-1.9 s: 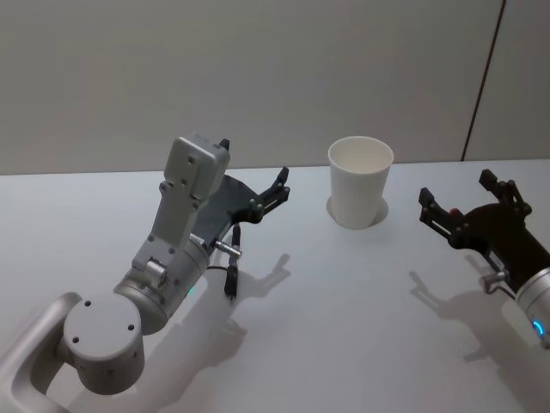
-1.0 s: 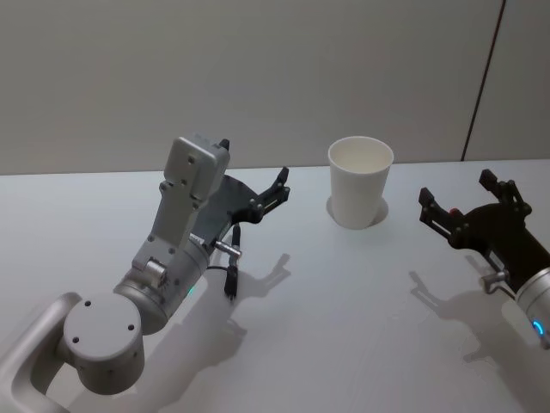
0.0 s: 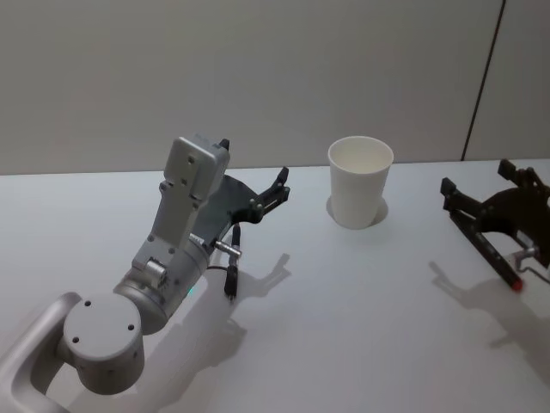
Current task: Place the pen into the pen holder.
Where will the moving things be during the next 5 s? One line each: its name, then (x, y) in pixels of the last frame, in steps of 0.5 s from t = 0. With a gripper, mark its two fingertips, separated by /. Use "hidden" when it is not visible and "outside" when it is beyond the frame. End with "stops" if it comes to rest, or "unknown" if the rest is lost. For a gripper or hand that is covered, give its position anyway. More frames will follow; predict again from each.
robot's right gripper: (444, 182)/(499, 163) (452, 188)/(502, 169) (456, 193)/(503, 177) (451, 198)/(496, 185) (440, 209)/(485, 198) (435, 219)/(479, 208) (432, 223)/(475, 212) (431, 224)/(474, 213) (432, 223)/(475, 212) (436, 225)/(480, 214) (440, 225)/(479, 215)

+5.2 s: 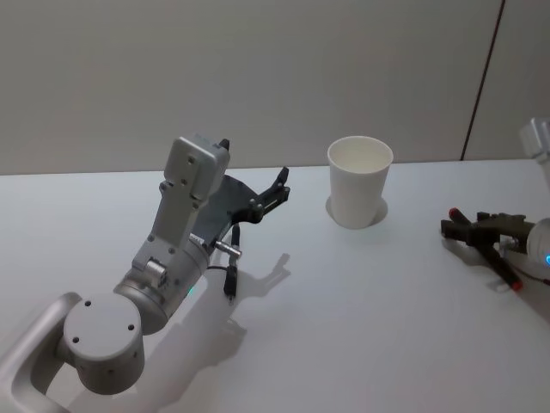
black marker with red ends: (486, 249) (485, 249) (484, 250) (484, 250) (484, 250) (484, 250) (485, 240) (490, 207) (495, 164) (458, 112) (416, 71)
robot's right gripper: (443, 224)/(476, 216) (453, 223)/(466, 220) (456, 223)/(465, 220) (456, 222)/(465, 220) (456, 222)/(465, 220) (456, 222)/(465, 220) (457, 216)/(466, 214) (467, 182)/(476, 180) (476, 130)/(486, 128) (455, 72)/(466, 70) (389, 25)/(399, 20)

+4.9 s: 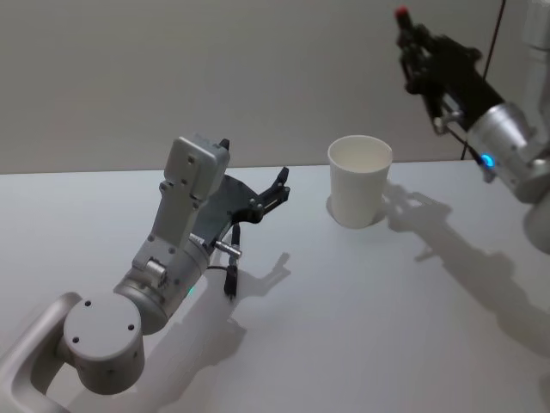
black marker with red ends: (421, 70) (394, 74) (366, 79) (346, 86) (351, 102) (349, 112) (354, 120) (362, 141) (371, 165) stops
robot's right gripper: (403, 33)/(414, 29) (338, 21)/(349, 15) (323, 35)/(333, 29) (322, 52)/(332, 46) (327, 67)/(337, 61) (326, 77)/(336, 72) (334, 85)/(344, 79) (337, 89)/(352, 81) (327, 95)/(364, 76) (326, 92)/(375, 66) (369, 54)/(423, 28)

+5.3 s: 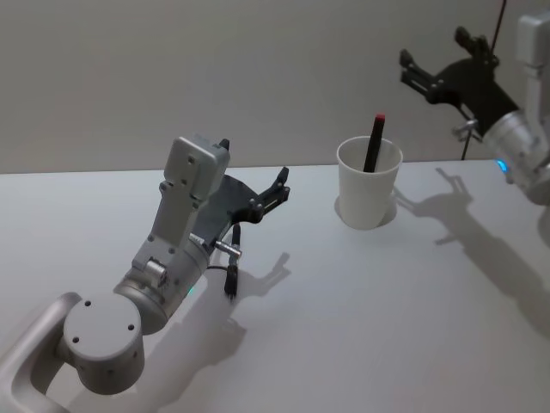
robot's left gripper: (228, 145)/(283, 173) (228, 145)/(283, 173) (228, 145)/(283, 173) (220, 149)/(275, 178) (220, 165)/(272, 195) (229, 199)/(277, 230) (215, 219)/(265, 245) (199, 227)/(252, 244) (198, 240)/(250, 257) (199, 246)/(249, 266) (201, 255)/(250, 276)
robot's right gripper: (404, 53)/(458, 29) (441, 91)/(492, 73) (452, 156)/(497, 142) (455, 192)/(498, 178) (456, 201)/(498, 188) (457, 204)/(499, 191) stops

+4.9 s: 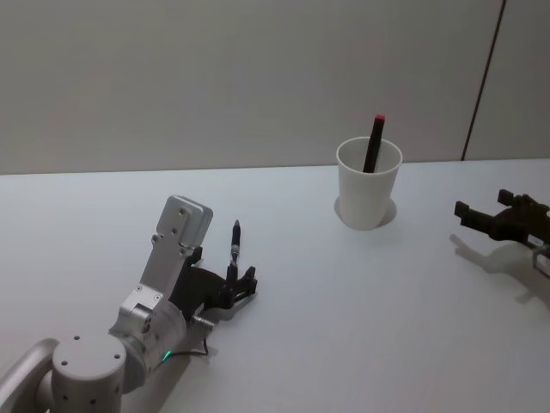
robot's left gripper: (201, 253)/(250, 274) (201, 260)/(250, 280) (205, 264)/(249, 284) (210, 269)/(245, 284) (212, 271)/(242, 284) (214, 272)/(239, 283) (216, 273)/(236, 282) (217, 275)/(233, 281) (219, 276)/(230, 281) stops

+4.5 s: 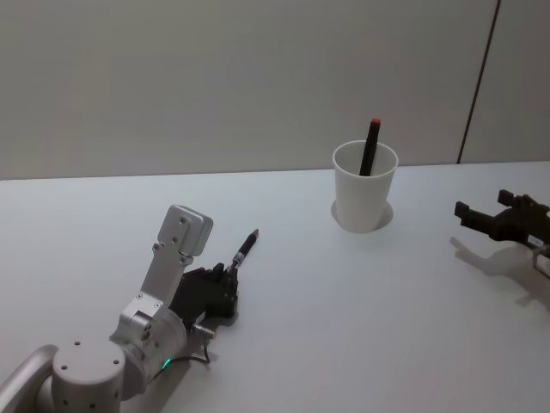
black and silver ballpoint pen: (235, 264) (235, 264) (235, 264) (235, 264) (235, 264) (236, 261) (241, 246) (241, 226) (230, 199) (236, 176) (265, 163)
robot's left gripper: (220, 277)/(229, 281) (220, 277)/(229, 281) (220, 277)/(229, 281) (220, 277)/(229, 281) (220, 277)/(229, 281) (220, 277)/(229, 281) (230, 262)/(239, 267) (225, 231)/(234, 235) (203, 211)/(214, 216) (221, 186)/(232, 190) (249, 175)/(260, 180)
robot's right gripper: (457, 206)/(499, 193) (457, 206)/(499, 193) (457, 206)/(499, 193) (457, 206)/(499, 193) (457, 206)/(499, 193) (457, 206)/(499, 193) (457, 206)/(499, 193) (457, 206)/(499, 193) (457, 206)/(499, 193) (452, 203)/(491, 189) (447, 193)/(480, 175)

